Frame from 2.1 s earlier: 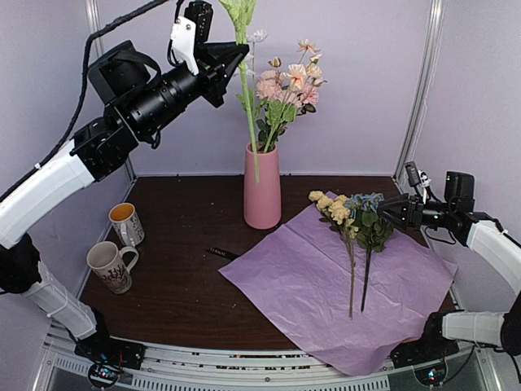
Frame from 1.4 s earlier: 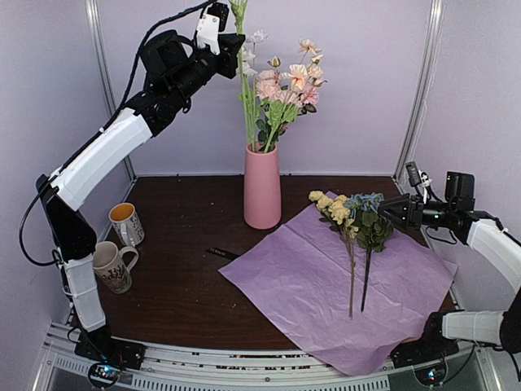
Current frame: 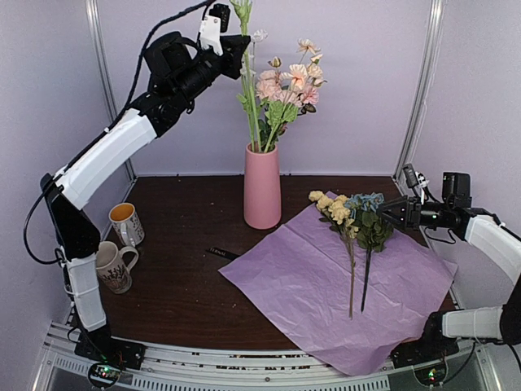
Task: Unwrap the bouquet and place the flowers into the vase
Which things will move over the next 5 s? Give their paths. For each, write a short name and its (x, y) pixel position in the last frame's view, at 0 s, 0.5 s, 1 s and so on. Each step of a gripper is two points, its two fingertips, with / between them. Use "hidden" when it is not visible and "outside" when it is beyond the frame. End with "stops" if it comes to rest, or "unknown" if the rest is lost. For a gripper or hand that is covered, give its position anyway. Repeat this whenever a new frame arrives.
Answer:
orange poppy stem: (245, 42) (263, 90) (268, 107) (272, 108) (277, 108) stops
yellow rose bunch: (344, 233) (344, 233) (344, 233) (344, 233) (344, 233) (344, 233) (342, 234) (338, 237) (337, 233) (345, 201) (342, 189)
robot's left gripper: (248, 39)/(248, 39) (260, 113)/(260, 114) (248, 128)/(263, 134) (223, 154)/(243, 162) (225, 197)/(244, 207) (235, 203)/(253, 213) (234, 199)/(252, 207) (231, 195)/(250, 203) (225, 190)/(244, 198) (237, 187)/(262, 196) (297, 193)/(313, 202)
robot's right gripper: (377, 211)/(379, 207) (378, 212)/(379, 207) (378, 211)/(380, 207) (376, 212)/(382, 211) (351, 247)/(358, 244) (350, 251)/(357, 248) (346, 245)/(350, 244) (340, 252)/(348, 249) (340, 254)/(341, 253) (353, 215)/(354, 214) (350, 220)/(350, 220)

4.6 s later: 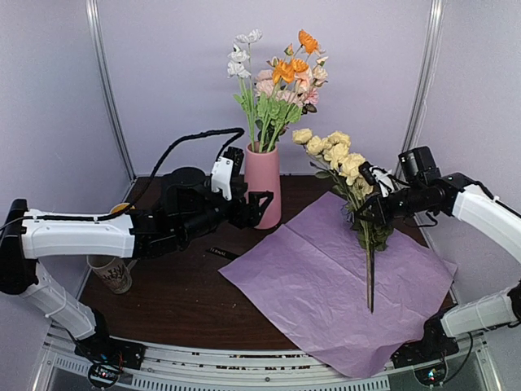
yellow rose bunch: (348, 191) (339, 189) (332, 188) (332, 189) (323, 180) (277, 123) (232, 67) (202, 58) (225, 30) (242, 58) (253, 112)
robot's left gripper: (249, 187)/(273, 196) (311, 191)/(325, 201) (340, 197)/(348, 205) (344, 202)/(345, 203) (339, 201)/(339, 201) (295, 125)/(295, 125) (241, 71)/(241, 71) (213, 67)/(213, 67) (227, 28)/(228, 28) (251, 47)/(251, 47) (263, 120)/(264, 120)
robot's right gripper: (356, 215)/(357, 214) (348, 223)/(348, 223) (341, 231)/(341, 230) (342, 232)/(341, 230) (351, 245)/(351, 232) (364, 237)/(365, 226) (361, 241)/(363, 231) (362, 231)/(367, 221) stops

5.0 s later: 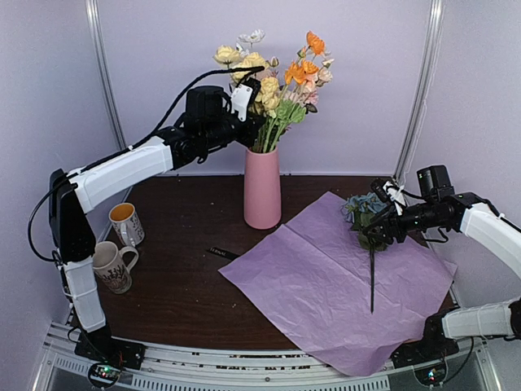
yellow rose bunch: (253, 112) (248, 123) stops
blue rose bunch: (369, 233) (369, 233) (369, 233) (369, 233) (367, 232) (363, 218) (368, 176) (358, 145) (346, 142) (342, 143) (320, 111)
robot's left gripper: (263, 120)/(264, 120) (238, 130)/(259, 138) (198, 150)/(222, 158) (205, 171)/(226, 180) (222, 168)/(244, 177) (223, 163)/(245, 173) (251, 167)/(272, 179) (318, 181)/(333, 196) (338, 169)/(348, 179) (351, 176)/(351, 177) (338, 168)/(338, 169)
robot's right gripper: (364, 232)/(371, 222) (365, 232)/(372, 222) (382, 238)/(393, 228) (377, 261)/(387, 253) (366, 263)/(375, 259) (368, 251)/(369, 251) (376, 209)/(377, 209) (362, 203)/(362, 202) (341, 208)/(341, 207) (342, 207)/(342, 206) (368, 218)/(372, 202)

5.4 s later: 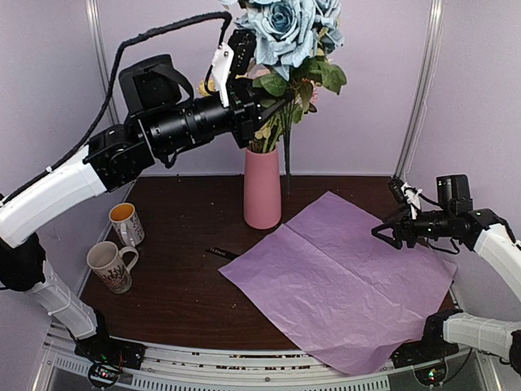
blue rose bunch: (288, 59) (263, 37) (254, 35) (248, 36) (253, 40) (266, 53) (264, 74) (261, 96) (260, 107) (260, 109) (260, 112)
robot's left gripper: (290, 93)/(291, 94) (249, 41)/(249, 41) (254, 50)/(254, 50) (247, 54)/(248, 54) (259, 59)/(260, 59) (263, 64)/(263, 64) (262, 82)/(262, 82) (263, 110)/(263, 110) (253, 131)/(268, 137) (240, 147)/(257, 154) (223, 170)/(242, 181)

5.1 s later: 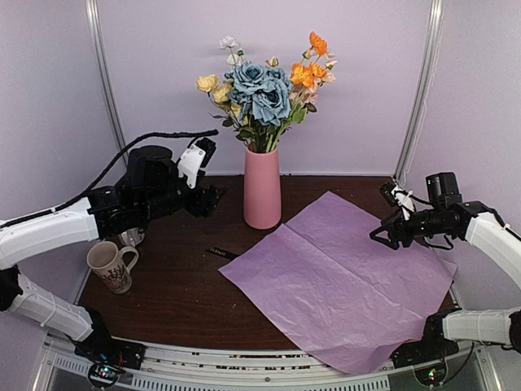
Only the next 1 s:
robot's left gripper: (204, 174)/(226, 190) (127, 172)/(159, 189) (111, 144)/(147, 149)
robot's right gripper: (371, 235)/(382, 223) (385, 209)/(411, 200) (412, 161)/(443, 164)

